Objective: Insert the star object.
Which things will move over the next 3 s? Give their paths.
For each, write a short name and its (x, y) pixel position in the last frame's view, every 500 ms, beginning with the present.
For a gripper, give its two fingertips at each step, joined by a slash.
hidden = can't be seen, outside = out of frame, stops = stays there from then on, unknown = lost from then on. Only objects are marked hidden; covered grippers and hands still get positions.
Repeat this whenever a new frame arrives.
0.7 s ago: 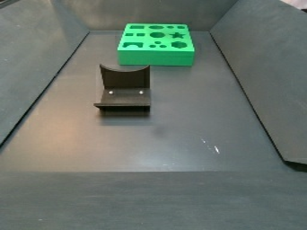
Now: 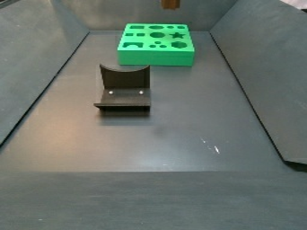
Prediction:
brown star peg: (171, 0) (176, 5) (179, 15) (180, 19) (182, 23) (183, 28) (185, 33)
green shape-sorter board: (156, 45) (156, 45) (156, 45) (156, 45) (158, 45) (160, 46) (163, 46)
robot gripper: outside (171, 2)/(188, 2) (172, 10)/(189, 9) (173, 15)/(190, 14) (174, 20)/(191, 19) (175, 26)/(192, 24) (177, 31)/(193, 29)

